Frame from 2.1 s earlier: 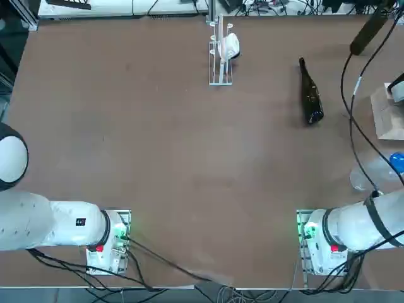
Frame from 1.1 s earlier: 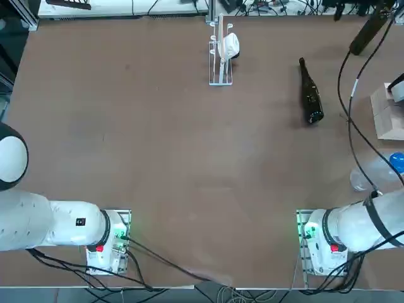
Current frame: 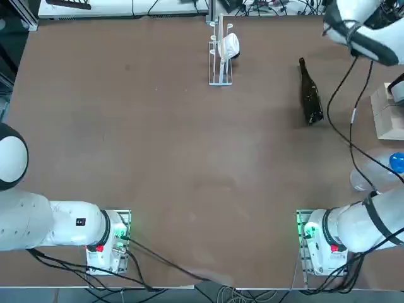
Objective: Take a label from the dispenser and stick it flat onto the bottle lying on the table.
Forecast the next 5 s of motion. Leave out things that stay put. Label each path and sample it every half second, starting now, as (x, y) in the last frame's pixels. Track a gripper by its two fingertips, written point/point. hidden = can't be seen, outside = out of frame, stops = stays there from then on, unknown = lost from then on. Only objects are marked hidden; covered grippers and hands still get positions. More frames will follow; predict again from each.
right gripper: (360, 64)/(379, 59) (365, 75)/(382, 69) (371, 85)/(386, 79) (376, 96)/(389, 88) (377, 98)/(389, 90) (378, 99)/(389, 92) (379, 99)/(389, 92) (381, 98)/(388, 93) (383, 97)/(387, 94) stops

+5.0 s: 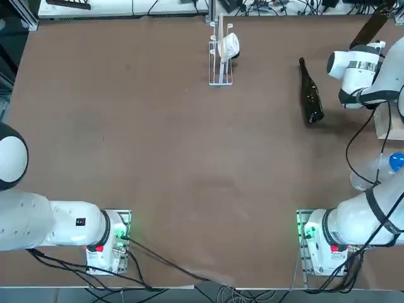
right gripper: (383, 97)/(385, 95) (383, 95)/(385, 94) (384, 94)/(386, 93) (384, 93)/(386, 92) (386, 90)/(388, 89) (390, 87)/(392, 86) (390, 86)/(392, 85) (388, 84)/(390, 83) (386, 78)/(388, 77) (380, 78)/(381, 77) (375, 78)/(377, 77)

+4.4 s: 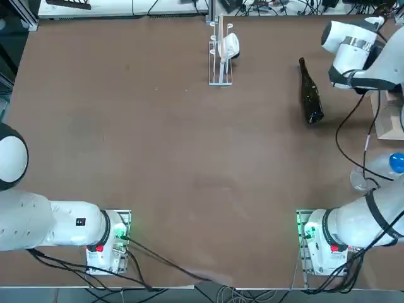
white printed label: hidden hidden (385, 81) (383, 81) (380, 81) (376, 82) (371, 82) (364, 81) (354, 80) (343, 78) (337, 76)
right gripper: (381, 78)/(383, 76) (376, 78)/(378, 77) (372, 79)/(374, 77) (370, 80)/(372, 79) (368, 81)/(370, 80) (365, 81)/(367, 80) (361, 81)/(363, 80) (355, 80)/(357, 79) (346, 78)/(348, 77) (337, 76)/(339, 74) (330, 72)/(332, 71)

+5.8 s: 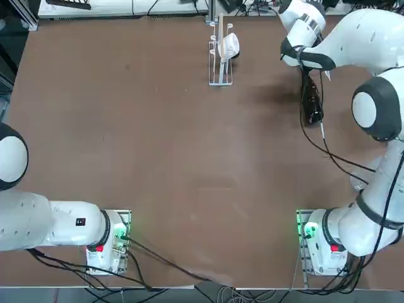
white printed label: (326, 72) (321, 78) (316, 83) (317, 85) (317, 87) (318, 88) (317, 89) (317, 90) (317, 92) stops
right gripper: (319, 68)/(321, 66) (316, 75)/(318, 74) (312, 82)/(315, 82) (313, 84)/(316, 84) (314, 87)/(317, 87) (314, 88)/(317, 88) (314, 89)/(317, 89) (313, 90)/(316, 90) (313, 92)/(315, 92) stops

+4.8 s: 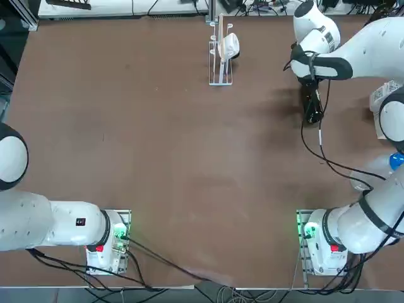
right gripper: (312, 93)/(314, 93) (311, 93)/(314, 93) (311, 94)/(313, 94) (310, 95)/(313, 95) (309, 95)/(312, 95) (307, 95)/(309, 95) (306, 95)/(309, 95) (305, 95)/(309, 95) (303, 95)/(312, 93) stops

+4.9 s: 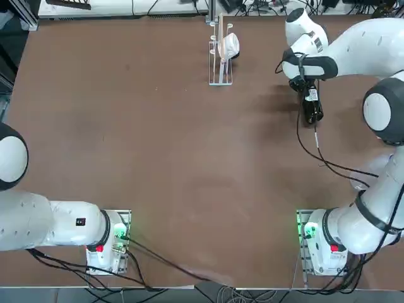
right gripper: (302, 95)/(313, 93) (302, 95)/(313, 93) (302, 95)/(313, 93) (302, 95)/(313, 93) (302, 95)/(313, 93) (302, 95)/(313, 93) (302, 96)/(313, 93) (302, 97)/(313, 93) (300, 90)/(313, 87) (300, 85)/(312, 83) (301, 93)/(311, 92)

